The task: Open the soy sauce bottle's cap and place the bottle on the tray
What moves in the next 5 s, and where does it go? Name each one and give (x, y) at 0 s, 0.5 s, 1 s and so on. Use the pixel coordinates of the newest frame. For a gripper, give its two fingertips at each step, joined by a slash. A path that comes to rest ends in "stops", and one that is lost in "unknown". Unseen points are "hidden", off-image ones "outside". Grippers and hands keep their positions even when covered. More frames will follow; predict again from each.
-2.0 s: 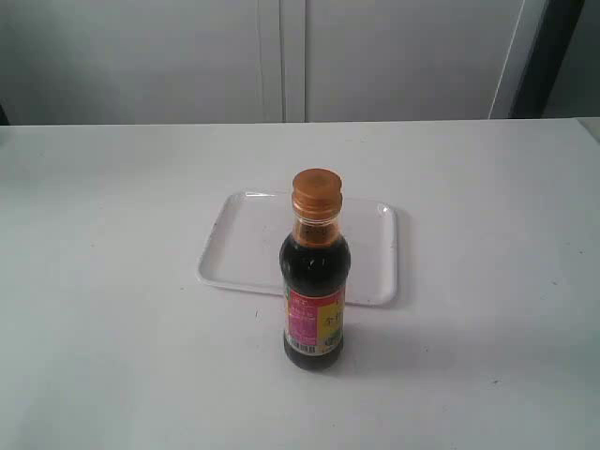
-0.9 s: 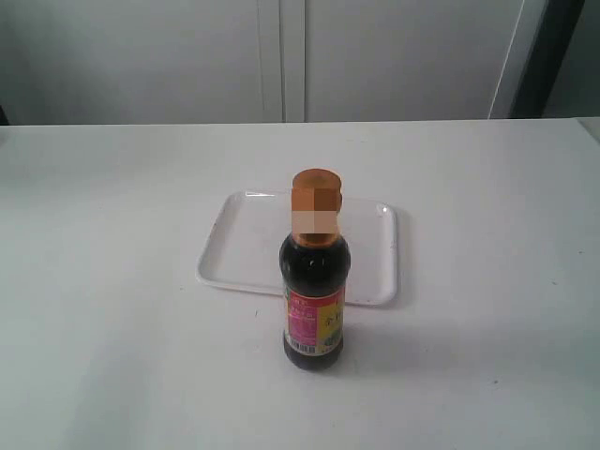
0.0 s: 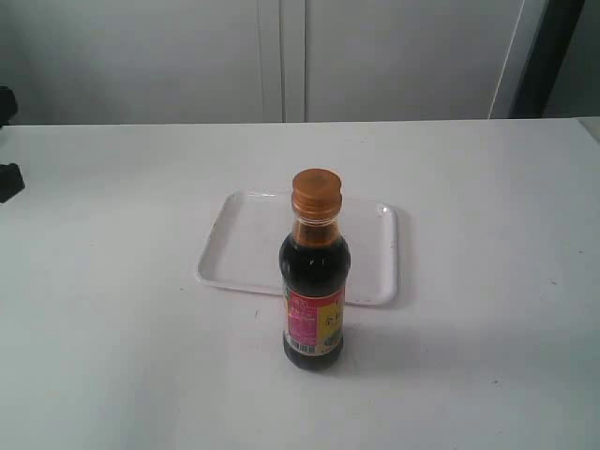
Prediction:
robot's left gripper: (13, 90)/(17, 91) (101, 128)/(103, 130) (164, 177)/(166, 179) (182, 190)/(208, 222) (246, 223)/(271, 293) (255, 228)/(288, 286) (284, 230)/(320, 296) (299, 232)/(335, 288) (314, 233)/(345, 283) (329, 259)/(347, 317) (324, 255)/(346, 305)

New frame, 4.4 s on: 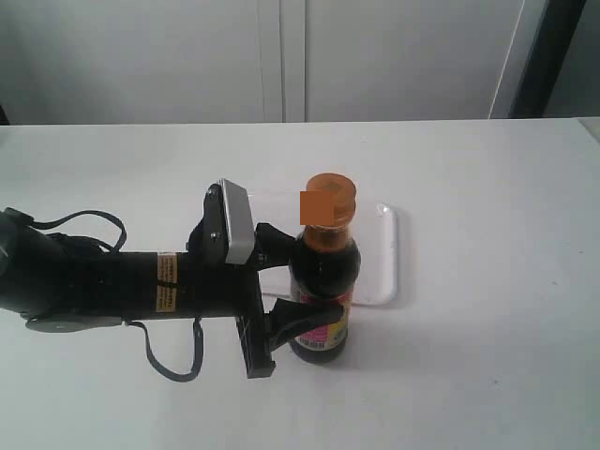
robot's right gripper: outside outside outside outside outside outside outside outside outside outside (495, 236)/(495, 236)

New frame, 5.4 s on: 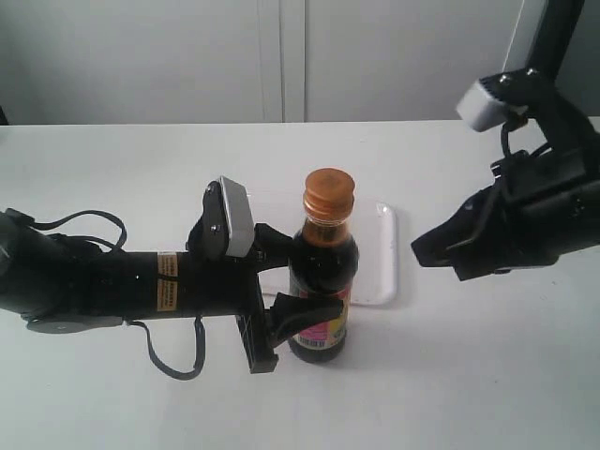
soy sauce bottle with orange flip cap: (322, 270) (322, 270) (323, 270) (323, 269) (322, 260) (321, 256) (321, 256) (321, 256) (314, 256) (308, 239) (301, 174)
robot's left gripper: (325, 255)/(347, 307) (325, 255)/(347, 308) (324, 254)/(346, 306) (324, 253)/(346, 306) (320, 246)/(344, 297) (319, 248)/(342, 304) (319, 248)/(342, 304) (319, 247)/(342, 303) (314, 244)/(338, 299) (307, 229)/(333, 282) (300, 168)/(336, 208)
robot's right gripper: (415, 254)/(415, 254) (357, 230)/(357, 230) (320, 240)/(320, 240) (284, 238)/(284, 238) (295, 184)/(295, 184) (341, 59)/(341, 59) (389, 87)/(389, 87) (489, 153)/(489, 153) (535, 209)/(535, 209) (527, 202)/(527, 202) (522, 202)/(522, 202)

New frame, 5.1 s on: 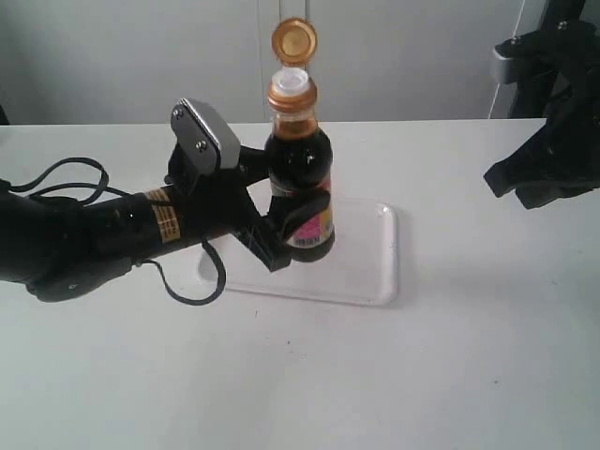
soy sauce bottle with orange flip cap: (299, 159) (284, 120) (292, 129) (291, 148) (295, 160) (302, 167) stops
robot's left gripper: (293, 155)/(332, 190) (277, 115)/(321, 142) (285, 128)/(327, 149) (283, 148)/(325, 166) (284, 154)/(325, 171) (298, 158)/(337, 179) (298, 164)/(336, 187) (299, 158)/(340, 182) (305, 129)/(350, 155) (299, 112)/(347, 136) (292, 101)/(341, 124)
robot's right gripper: (521, 203)/(521, 202) (515, 201)/(515, 201) (514, 201)/(514, 201) (513, 200)/(514, 200) (513, 199)/(513, 199) stops

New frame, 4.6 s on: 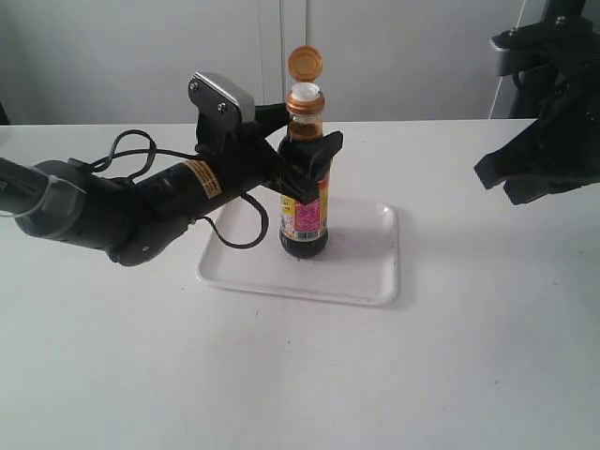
robot's left gripper: (298, 110)/(346, 135) (291, 91)/(342, 114) (290, 71)/(344, 98) (282, 53)/(348, 85) (284, 10)/(354, 42) outside (201, 33)/(205, 35) (135, 82)/(139, 83) (75, 149)/(79, 150) (8, 166)/(13, 167) outside
robot's right gripper: (509, 198)/(509, 198) (509, 198)/(509, 198) (508, 198)/(508, 198) (508, 198)/(508, 198) (508, 198)/(508, 198) (508, 198)/(508, 198) (508, 196)/(508, 196) (510, 192)/(510, 192) (522, 191)/(522, 191) stops

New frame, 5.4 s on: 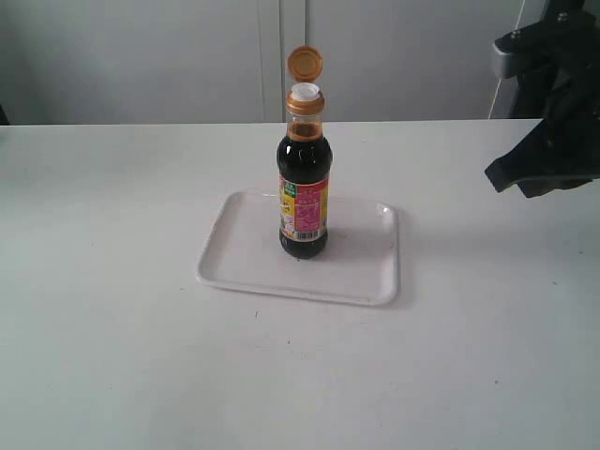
robot's left gripper: outside (3, 221)/(7, 224) outside outside outside outside outside stops
robot's right gripper: (522, 191)/(522, 191) (522, 191)/(522, 191) (522, 191)/(522, 191) (522, 191)/(522, 191) (522, 191)/(522, 191) (522, 191)/(522, 191) (522, 191)/(522, 191) (522, 191)/(522, 191) (522, 189)/(522, 189) (536, 109)/(537, 109) (593, 120)/(593, 120)

